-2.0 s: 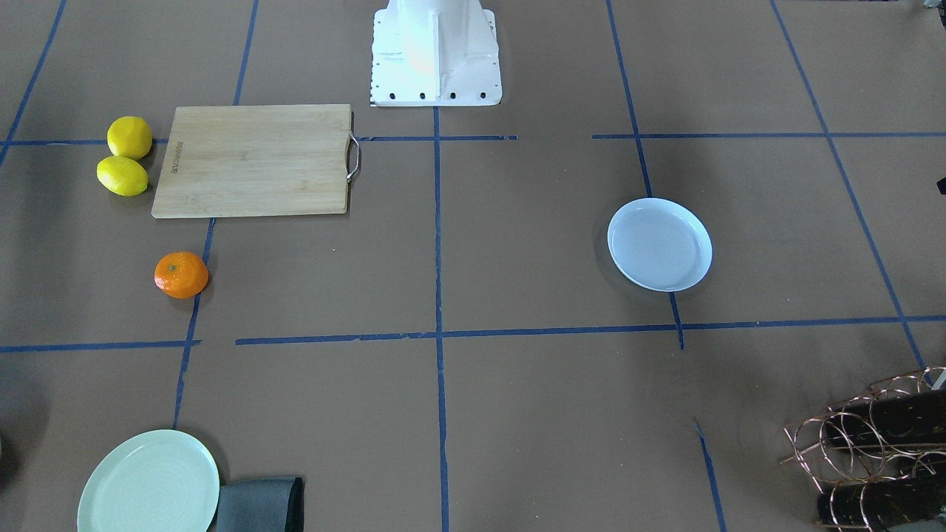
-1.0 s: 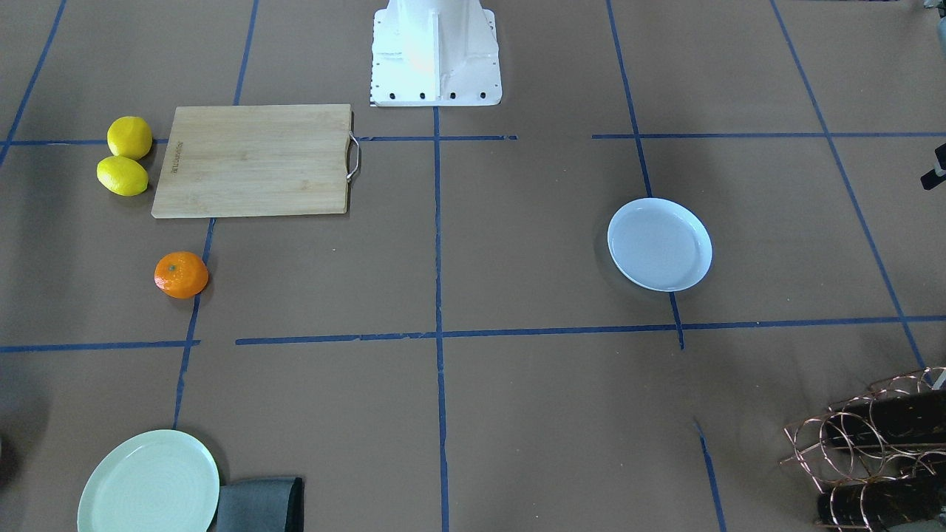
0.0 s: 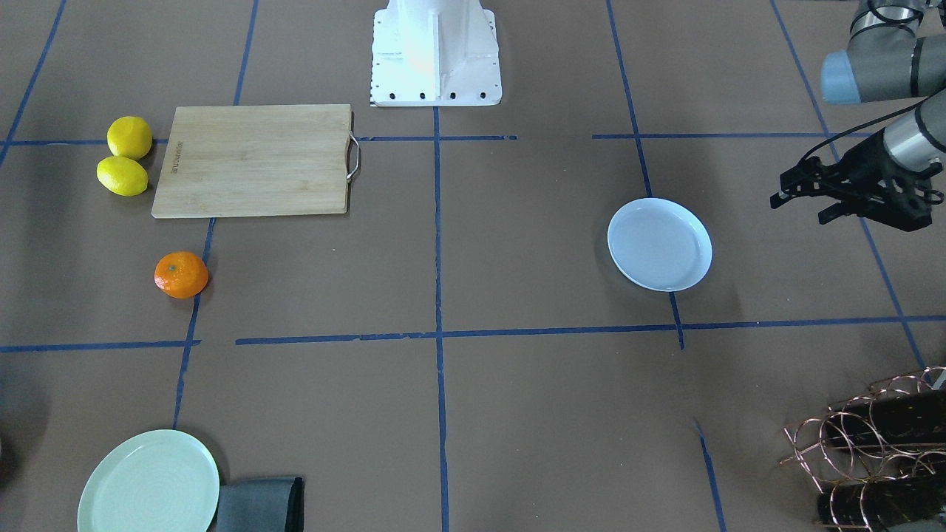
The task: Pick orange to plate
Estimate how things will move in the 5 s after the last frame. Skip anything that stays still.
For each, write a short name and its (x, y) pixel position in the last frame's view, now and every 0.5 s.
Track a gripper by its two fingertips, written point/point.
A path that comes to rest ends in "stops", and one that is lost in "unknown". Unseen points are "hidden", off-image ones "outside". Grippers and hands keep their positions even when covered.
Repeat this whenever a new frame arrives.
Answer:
pale blue plate: (659, 244) (657, 243) (655, 243) (652, 242) (575, 233) (486, 222) (429, 232) (430, 241) (432, 248) stops
robot's left gripper: (817, 220)/(773, 205) (739, 234)/(696, 226) (721, 240)/(686, 234) (702, 243)/(689, 241) (670, 234)/(669, 233) (544, 221)/(543, 221) (479, 229)/(478, 229) (480, 242)/(479, 242) (487, 244)/(472, 243) (494, 238)/(459, 234) (495, 236)/(459, 232)
robot's right gripper: outside outside outside outside outside outside outside outside outside (80, 240)/(21, 251) (161, 250)/(106, 260)

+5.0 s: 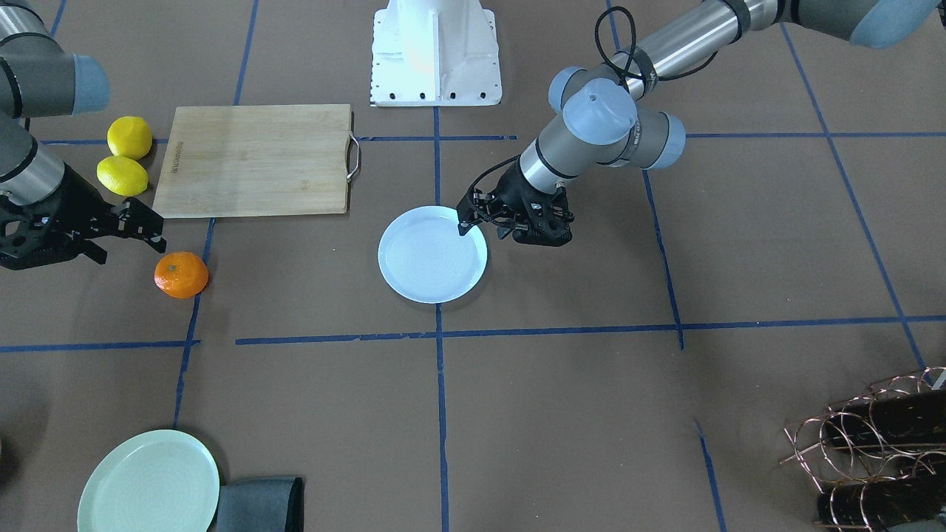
orange: (182, 275) (182, 275) (182, 275) (182, 275) (182, 275) (184, 274) (215, 266) (321, 244) (418, 233) (426, 240) (432, 246)
robot's left gripper: (495, 236)/(459, 232) (499, 237)/(463, 233) (503, 235)/(459, 229) (504, 233)/(460, 227) (505, 231)/(461, 224) (505, 230)/(461, 223) (521, 205)/(475, 192) (645, 186)/(602, 166) (727, 190)/(683, 170) (769, 194)/(722, 174) (772, 195)/(725, 175)
robot's right gripper: (161, 250)/(106, 260) (191, 261)/(135, 268) (198, 265)/(142, 271) (204, 269)/(149, 275) (211, 276)/(156, 281) (213, 279)/(161, 285) (221, 275)/(177, 279) (353, 247)/(311, 246) (439, 243)/(399, 238) (449, 255)/(410, 248) (452, 257)/(413, 251)

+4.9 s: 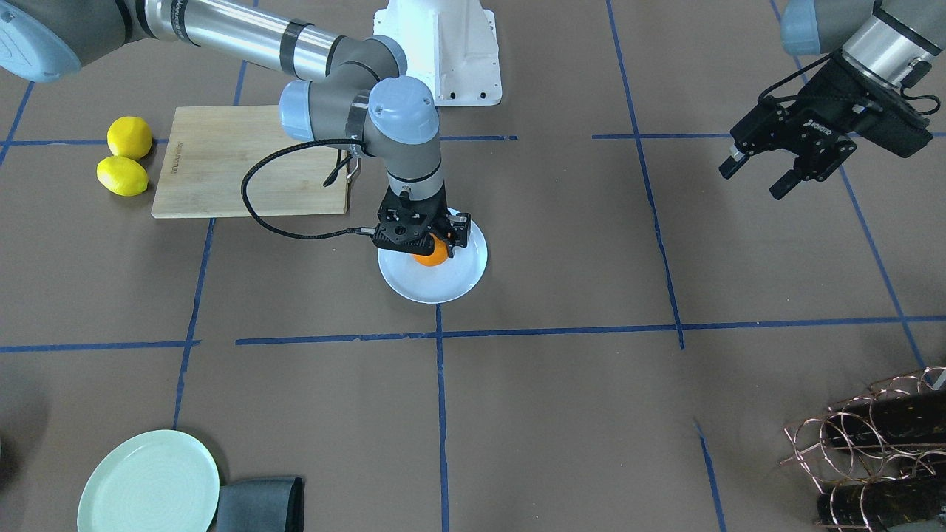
robot's left gripper: (772, 195)/(725, 175) (772, 195)/(725, 174) (771, 194)/(724, 174) (773, 195)/(725, 175) (831, 209)/(777, 185) outside/(900, 194) outside/(935, 175) outside/(931, 164) outside/(926, 160) stops
robot's right gripper: (451, 257)/(412, 250) (454, 262)/(415, 255) (462, 260)/(413, 251) (434, 207)/(381, 203) (278, 203)/(222, 201) (67, 216)/(1, 222) outside outside outside stops

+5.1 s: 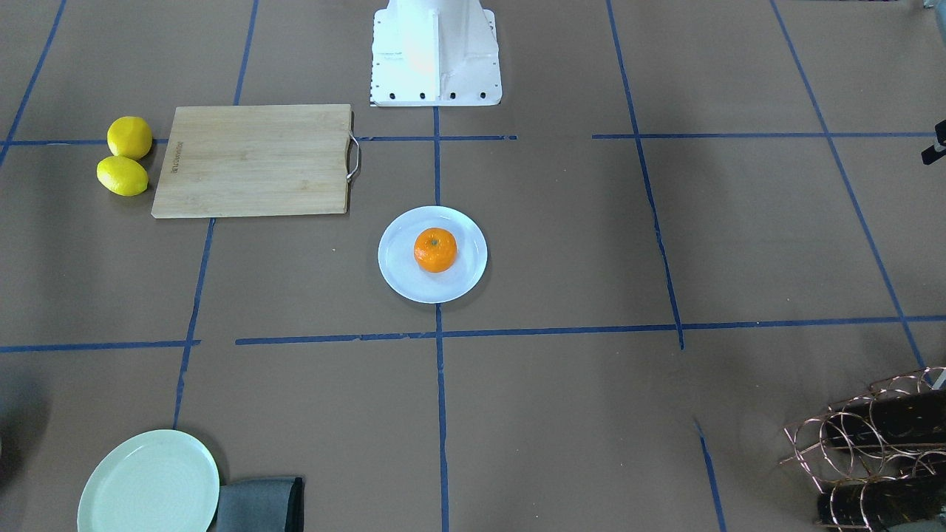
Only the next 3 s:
robot's left gripper: outside/(926, 160) outside outside outside outside stops

